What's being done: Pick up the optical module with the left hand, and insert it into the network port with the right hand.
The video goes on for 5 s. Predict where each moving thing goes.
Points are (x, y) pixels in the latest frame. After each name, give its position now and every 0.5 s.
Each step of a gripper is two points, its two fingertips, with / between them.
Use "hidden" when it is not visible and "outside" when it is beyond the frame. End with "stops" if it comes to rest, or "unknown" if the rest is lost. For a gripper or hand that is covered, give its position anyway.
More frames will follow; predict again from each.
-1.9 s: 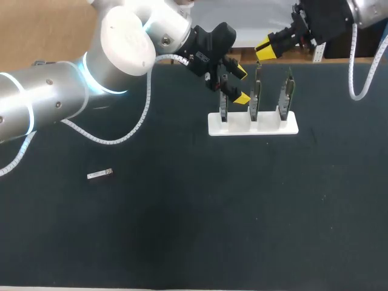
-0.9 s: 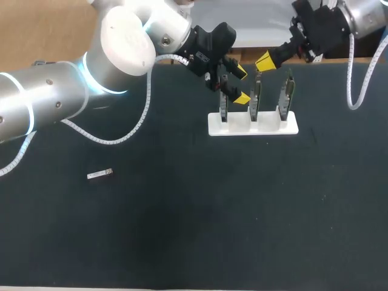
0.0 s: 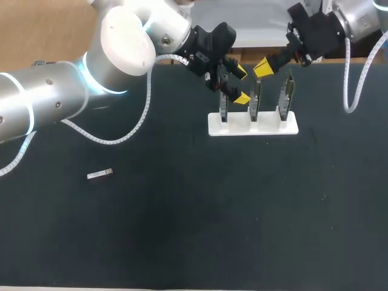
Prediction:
robot's left gripper: (244, 77)/(247, 100) (244, 77)/(247, 100) (244, 77)/(247, 100) (244, 77)/(247, 100) (244, 77)/(247, 100) (244, 77)/(247, 100) (244, 77)/(247, 100) (245, 57)/(248, 81) (204, 42)/(205, 71) (146, 73)/(150, 102) (106, 117)/(112, 150)
robot's right gripper: (256, 74)/(256, 74) (255, 72)/(255, 72) (269, 59)/(269, 59) (294, 59)/(294, 59) (306, 66)/(306, 66) (308, 69)/(307, 67) (311, 76)/(304, 61) stops

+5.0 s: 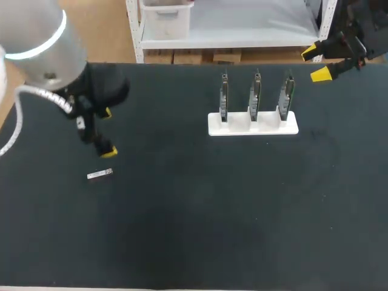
silver optical module: (100, 174) (100, 174) (100, 174) (100, 174) (100, 174) (100, 174) (100, 174) (100, 174) (100, 174) (103, 168) (111, 154)
robot's left gripper: (106, 117)/(112, 150) (96, 150)/(98, 185) (85, 157)/(88, 191) (92, 164)/(97, 197) (90, 153)/(96, 186) (91, 158)/(94, 190) (86, 166)/(91, 197) (90, 169)/(94, 199) (92, 169)/(96, 199) (94, 175)/(97, 196) (100, 184)/(100, 188)

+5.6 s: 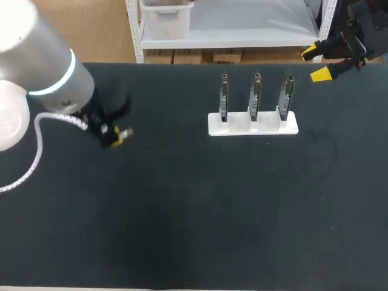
silver optical module: (121, 136) (166, 82) (210, 27) (253, 22) (278, 30) (290, 41) (297, 51) (299, 55) stops
robot's left gripper: (115, 138)/(117, 143) (144, 60)/(146, 64) (205, 21)/(207, 25) (255, 25)/(256, 29) (278, 37)/(279, 41) (289, 45)/(291, 48) (296, 57)/(297, 60) (298, 60)/(299, 63) stops
robot's right gripper: (311, 78)/(303, 59) (311, 78)/(303, 59) (311, 78)/(303, 59) (311, 78)/(303, 59) (311, 78)/(303, 59) (311, 78)/(303, 59) (311, 78)/(303, 59) (311, 78)/(303, 59) (311, 78)/(303, 59) (311, 78)/(303, 59) (314, 68)/(306, 49)

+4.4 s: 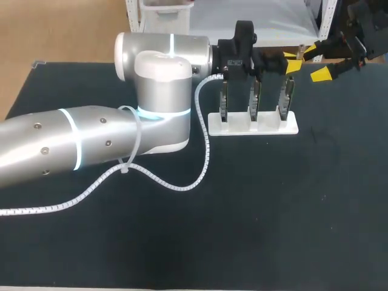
robot's left gripper: (298, 62)/(299, 65) (298, 62)/(299, 65) (298, 62)/(299, 65) (298, 62)/(299, 65) (298, 62)/(299, 65) (298, 62)/(299, 65) (296, 58)/(301, 69) (287, 57)/(297, 76) (278, 62)/(285, 85) (277, 66)/(283, 90) (277, 70)/(282, 95)
robot's right gripper: (311, 78)/(303, 59) (313, 71)/(306, 52) (312, 62)/(304, 43) (307, 61)/(297, 41) (303, 56)/(297, 43) (300, 52)/(299, 49) stops

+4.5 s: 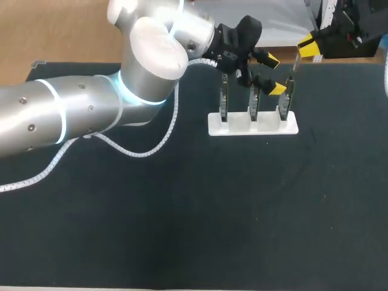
silver optical module: (298, 58) (299, 58) (299, 59) (300, 59) (301, 59) (301, 59) (300, 60) (298, 61) (296, 63) (295, 64) (294, 65)
robot's left gripper: (277, 66)/(283, 90) (277, 70)/(282, 95) (276, 73)/(282, 97) (279, 76)/(284, 101) (278, 78)/(284, 101) stops
robot's right gripper: (300, 53)/(298, 50) (300, 53)/(298, 50) (300, 54)/(298, 51) (301, 54)/(300, 51) (303, 54)/(301, 51) (303, 55)/(301, 51) (304, 55)/(302, 52) (300, 56)/(298, 53) (298, 58)/(296, 55) (297, 61)/(295, 57) (295, 61)/(293, 57)

